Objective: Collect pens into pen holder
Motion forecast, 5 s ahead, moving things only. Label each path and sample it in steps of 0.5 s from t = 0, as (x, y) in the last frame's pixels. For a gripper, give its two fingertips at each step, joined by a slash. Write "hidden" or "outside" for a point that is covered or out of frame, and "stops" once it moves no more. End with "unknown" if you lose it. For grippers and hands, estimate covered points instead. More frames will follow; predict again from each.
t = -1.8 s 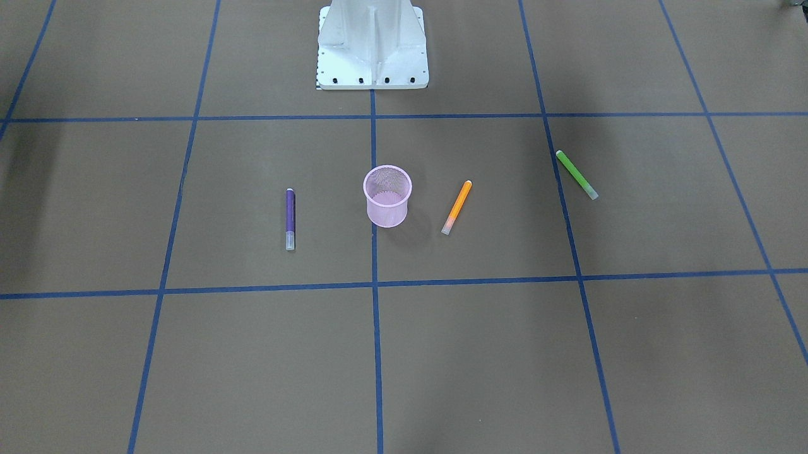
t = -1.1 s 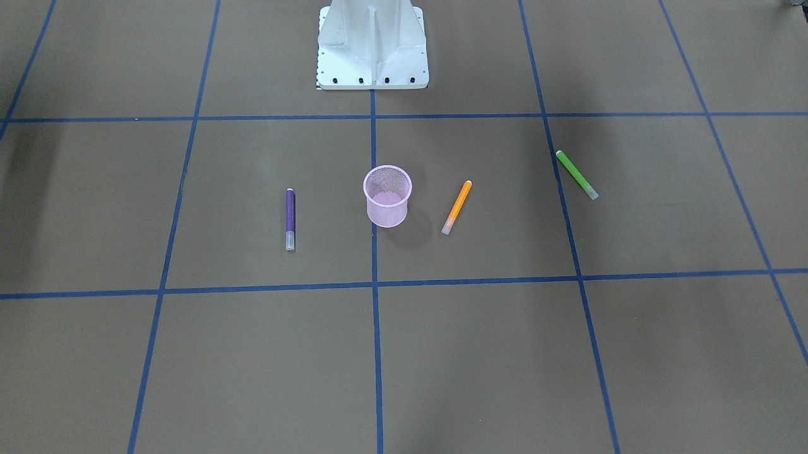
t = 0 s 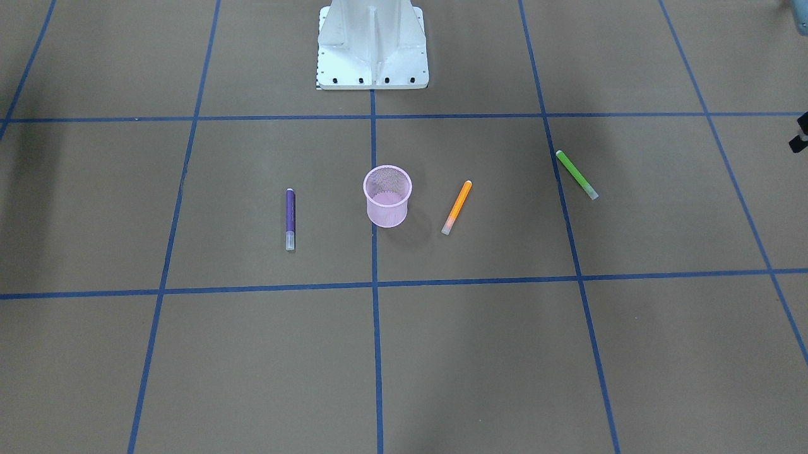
green pen: (577, 174) (577, 174) (577, 174) (577, 174) (577, 174) (577, 174) (577, 174) (578, 174) (579, 173) (576, 163) (565, 160)
robot's left gripper: outside/(764, 154) (701, 163)/(662, 172) (635, 166)/(599, 178) (615, 175)/(579, 187) (607, 183)/(576, 195) (600, 184)/(573, 193) (596, 185)/(574, 193) (594, 186)/(577, 192) (589, 189)/(582, 191) (582, 176)/(575, 178) (587, 176)/(579, 178)

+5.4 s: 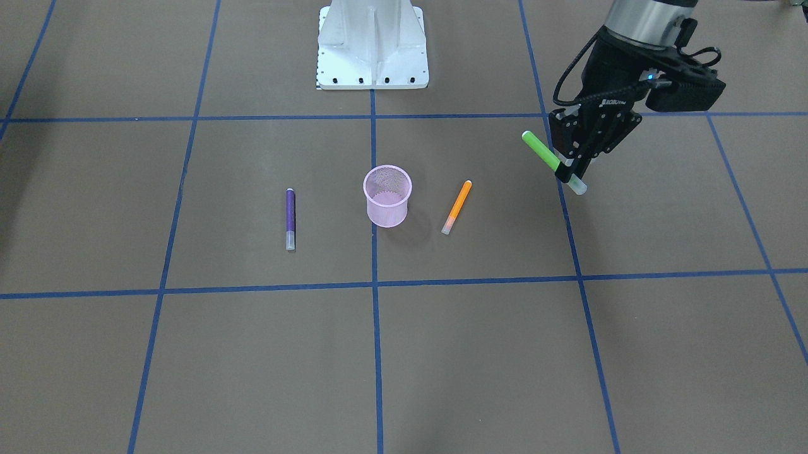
green pen: (554, 163) (506, 164) (458, 166) (436, 170) (421, 175) (418, 175) (416, 174) (415, 174) (415, 174) (412, 181) (408, 190)
robot's left gripper: (572, 179)/(563, 180) (496, 177)/(485, 177) (462, 177)/(451, 176) (445, 190)/(435, 188) (429, 187)/(418, 185) (426, 186)/(415, 185) (425, 186)/(414, 184) (425, 186)/(414, 185) (425, 186)/(414, 185) (423, 187)/(413, 186) (411, 188)/(401, 187)

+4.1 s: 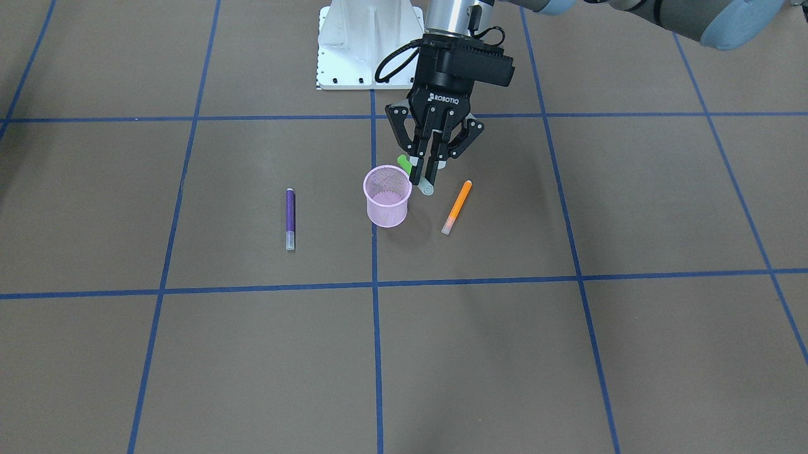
green pen: (415, 174) (411, 184) (407, 193) (403, 203) (390, 196) stops
robot's left gripper: (425, 187)/(415, 185) (420, 185)/(409, 184) (411, 197)/(401, 196) (407, 213)/(397, 213) (393, 202)/(384, 201) (387, 198)/(377, 197) (400, 190)/(365, 185) (444, 197)/(395, 188) (496, 206)/(447, 199) (479, 212)/(435, 202) (470, 213)/(429, 201)
robot's right gripper: outside outside outside outside outside outside outside outside outside (10, 231)/outside (79, 223)/(69, 231)

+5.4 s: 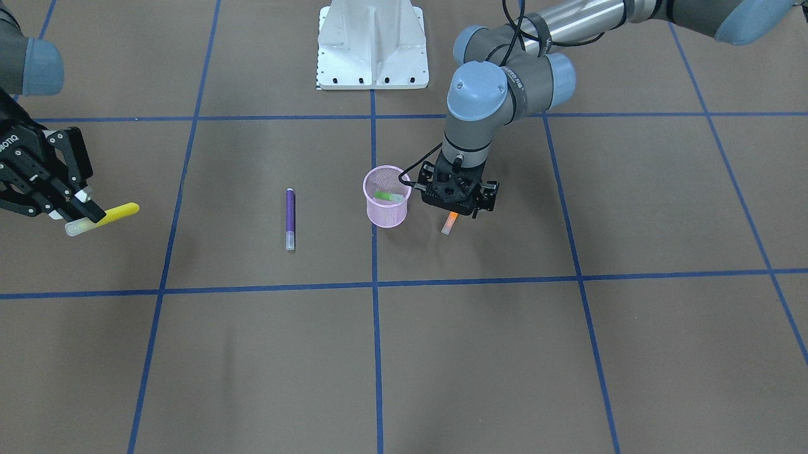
orange pen: (457, 207) (457, 207) (457, 207) (458, 208) (465, 209) (477, 210) (501, 213) (545, 219) (556, 222) stops
yellow pen: (102, 219) (127, 215) (140, 213) (145, 213) (150, 209) (171, 204) (225, 196) (334, 180) (363, 181) (373, 187) (381, 191)
robot's left gripper: (472, 217)/(432, 204) (474, 221)/(436, 208) (467, 225)/(441, 216) (457, 223)/(450, 220) (459, 220)/(452, 217) (474, 225)/(467, 222) (509, 228)/(501, 225) (548, 236)/(539, 232) (560, 238)/(552, 234) stops
robot's right gripper: (105, 221)/(95, 228) (132, 214)/(122, 222) (146, 215)/(136, 223) (146, 215)/(137, 223) (150, 210)/(140, 218) (167, 205)/(157, 213) (264, 189)/(255, 198) (355, 174)/(347, 182) (381, 178)/(373, 185) (387, 183)/(380, 190) (387, 187)/(379, 193)

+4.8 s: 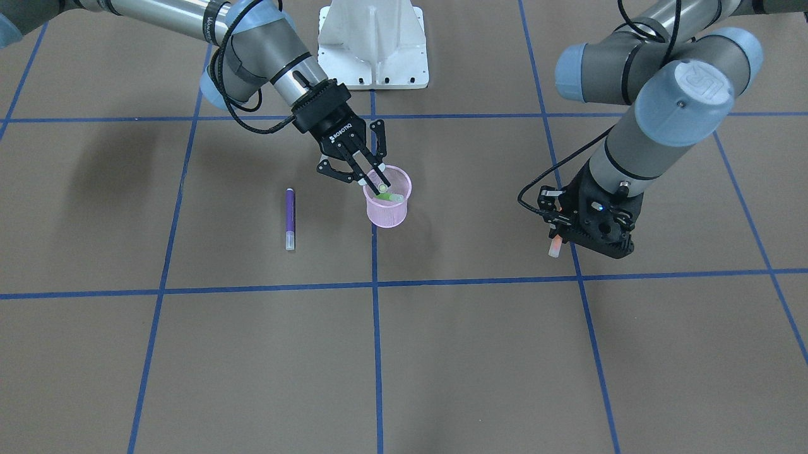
orange pen: (562, 223) (556, 213) (551, 202) (534, 190) (495, 177) (440, 164) (412, 161) (395, 162) (391, 173) (387, 183) (384, 193)
robot's left gripper: (561, 239)/(552, 235) (560, 239)/(552, 235) (553, 223)/(543, 219) (546, 204)/(535, 201) (488, 190)/(477, 188) (434, 169)/(425, 167) (398, 157)/(390, 152) (394, 171)/(385, 167) (387, 194)/(379, 189) (388, 204)/(380, 200) (383, 212)/(374, 207)
robot's right gripper: (387, 186)/(379, 192) (396, 178)/(368, 198) (389, 170)/(346, 198) (313, 193)/(262, 206) (273, 202)/(221, 204) (263, 205)/(213, 203) (263, 207)/(214, 205) (265, 208)/(216, 206) (267, 207)/(219, 205) stops

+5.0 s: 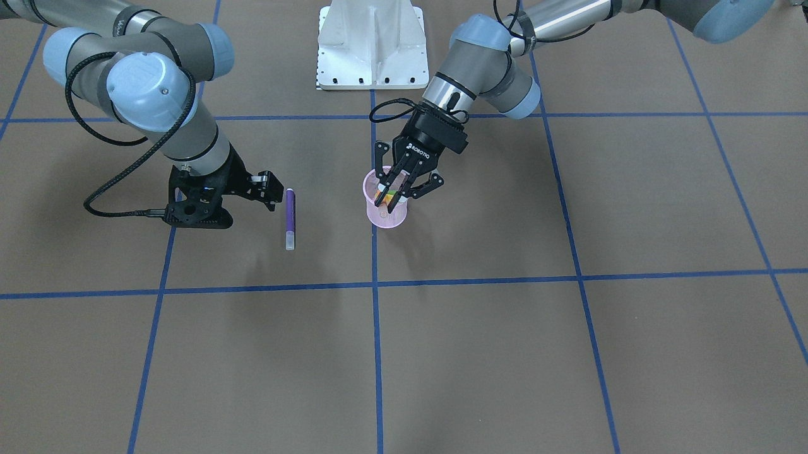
robot's left gripper: (384, 212)/(375, 207) (387, 210)/(355, 191) (425, 224)/(378, 199) (527, 232)/(475, 212) (618, 236)/(566, 217) (629, 236)/(577, 217) stops
robot's right gripper: (271, 206)/(222, 205) (271, 206)/(223, 204) (281, 203)/(233, 204) (293, 209)/(247, 213) (298, 216)/(253, 221) (299, 230)/(264, 236) (298, 232)/(269, 237) (301, 232)/(270, 236) (306, 231)/(275, 235) (300, 233)/(283, 235) (296, 232)/(288, 234)

